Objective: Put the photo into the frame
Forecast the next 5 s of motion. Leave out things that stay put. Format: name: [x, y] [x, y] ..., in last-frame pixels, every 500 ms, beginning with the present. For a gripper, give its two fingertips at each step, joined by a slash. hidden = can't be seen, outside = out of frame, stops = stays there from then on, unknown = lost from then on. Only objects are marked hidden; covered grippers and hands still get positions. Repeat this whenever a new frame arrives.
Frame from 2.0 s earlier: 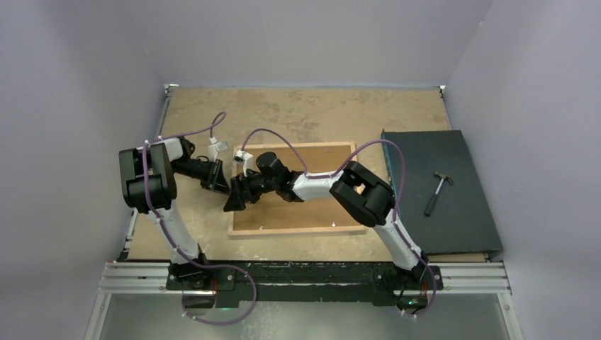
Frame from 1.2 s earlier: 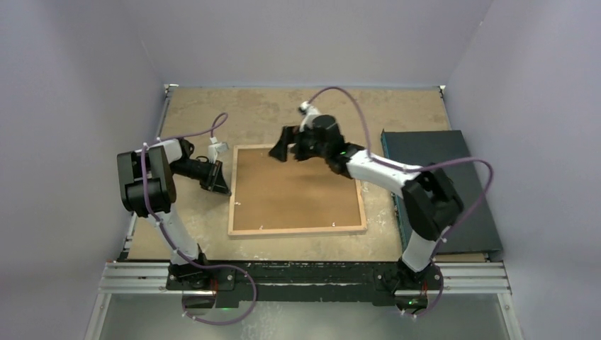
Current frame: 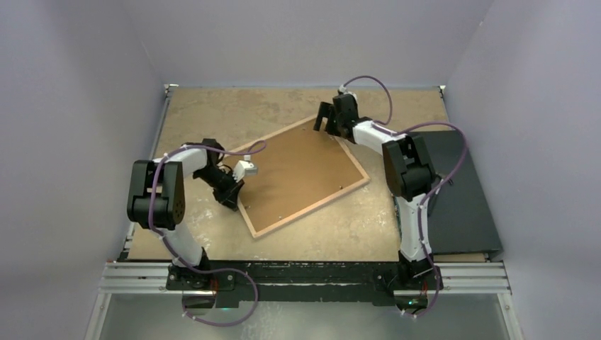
picture frame with photo: [291, 172] [287, 171] [287, 171] [289, 176] [290, 182] stops
robot's left gripper: [238, 208]/[238, 209] [235, 201]/[236, 204] [217, 142]/[219, 143] [223, 160]/[225, 161] [235, 193]/[237, 194] [220, 180]/[224, 182] [233, 192]/[238, 195] [239, 196]/[241, 197] stops
robot's right gripper: [313, 127]/[335, 132] [305, 115]/[327, 120] [317, 171]/[338, 179] [315, 193]/[334, 202] [320, 174]/[341, 182] [323, 154]/[346, 162] [257, 204]/[279, 200] [233, 218]/[253, 209] [232, 225]/[251, 215] stops

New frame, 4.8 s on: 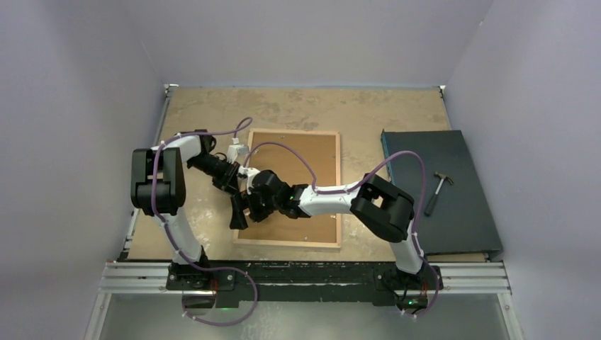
robot's left gripper: [240, 196]/[241, 196] [240, 196]/[241, 196] [240, 196]/[241, 196] [240, 196]/[241, 196] [240, 196]/[241, 196] [240, 196]/[241, 196] [237, 182]/[237, 183] [239, 174]/[241, 175] [243, 167]/[245, 167] stops
robot's right gripper: [232, 225]/[250, 215] [232, 220]/[250, 210] [228, 219]/[246, 209] [227, 219]/[244, 209] [226, 220]/[242, 210] [226, 221]/[242, 210] [234, 206]/[250, 197] [245, 182]/[262, 177] [249, 160]/[266, 159] [244, 154]/[261, 153] [243, 151]/[259, 151]

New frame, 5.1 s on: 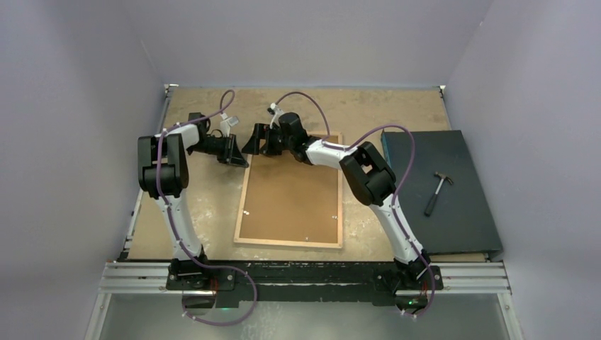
robot's left gripper: [247, 165]/[249, 165] [248, 165]/[249, 165] [248, 165]/[249, 165] [247, 165]/[249, 165] [240, 171]/[241, 171] [239, 190]/[240, 191] [242, 193]/[243, 195] [259, 216]/[259, 217] [251, 186]/[252, 190] [207, 153]/[209, 154] [218, 171]/[220, 172]
robot's right gripper: [244, 151]/[259, 151] [242, 150]/[256, 150] [241, 152]/[254, 150] [240, 153]/[252, 151] [258, 133]/[273, 134] [325, 151]/[346, 159] [319, 153]/[340, 160] [284, 128]/[304, 131] [287, 122]/[308, 125] [323, 173]/[346, 179] [326, 201]/[346, 209]

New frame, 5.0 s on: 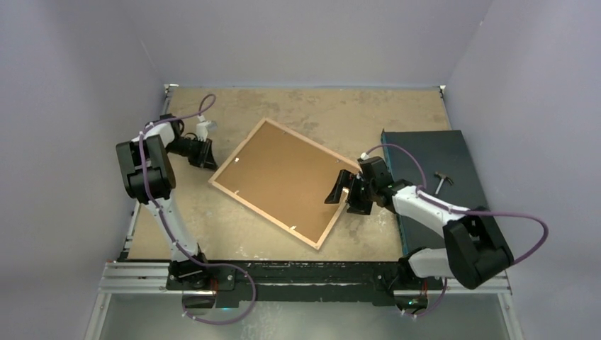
robot's left gripper: [218, 170]/[219, 170] [222, 197]/[223, 198] [214, 182]/[218, 184] [226, 189]/[228, 190] stops
robot's right gripper: [326, 201]/[347, 210] [333, 181]/[355, 188] [315, 163]/[338, 169] [272, 173]/[291, 174] [239, 180]/[256, 179] [228, 185]/[245, 183] [224, 187]/[239, 185] [222, 188]/[238, 187] stops

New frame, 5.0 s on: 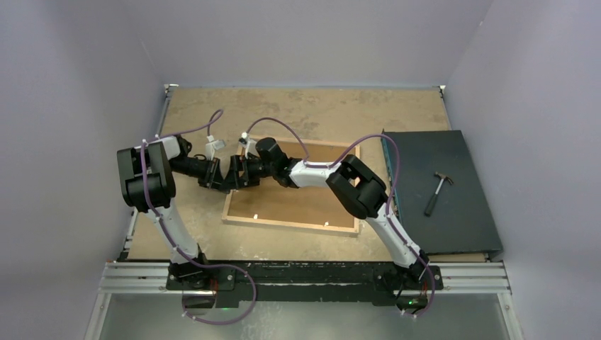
robot's left gripper: [229, 190]/[230, 190] [225, 186]/[227, 186] [197, 157]/[210, 163] [186, 153]/[203, 159] [193, 157]/[209, 167] [205, 171]/[216, 191] [213, 179]/[217, 203] [221, 176]/[221, 197] [228, 177]/[227, 192] [231, 174]/[229, 190] [231, 176]/[231, 181]
robot's right gripper: [220, 190]/[234, 188] [223, 177]/[240, 169] [267, 224]/[279, 206] [277, 229]/[290, 212] [283, 226]/[287, 220] [279, 225]/[282, 221] [269, 207]/[272, 203] [258, 196]/[260, 193] [256, 197]/[258, 194] [253, 196]/[255, 193] [249, 197]/[262, 179]

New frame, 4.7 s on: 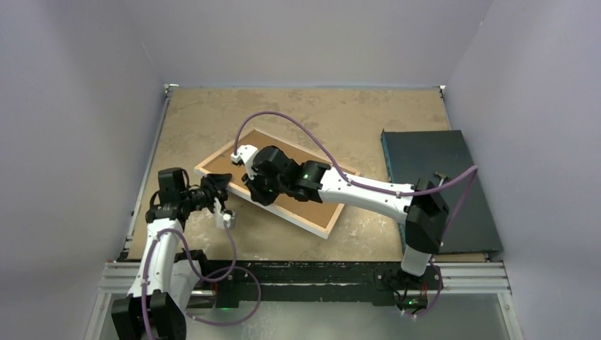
picture frame with photo: [286, 178] [283, 178] [280, 179] [276, 176] [270, 168] [281, 155] [294, 157] [294, 172] [293, 184] stops
robot's left gripper: [232, 176]/[231, 181] [229, 174]/[229, 179] [228, 173]/[227, 178] [227, 167]/[226, 172] [197, 129]/[211, 153] [177, 112]/[201, 132] [182, 127]/[202, 142] [190, 155]/[205, 168] [192, 166]/[210, 179] [199, 170]/[219, 180] [211, 166]/[233, 174]
robot's right gripper: [253, 197]/[255, 194] [252, 207]/[265, 184] [271, 211]/[283, 187] [281, 195]/[284, 188] [265, 168]/[270, 162] [292, 133]/[297, 130] [319, 138]/[324, 138] [325, 165]/[330, 166] [331, 176]/[343, 179] [335, 160]/[356, 166] [386, 151]/[411, 163]

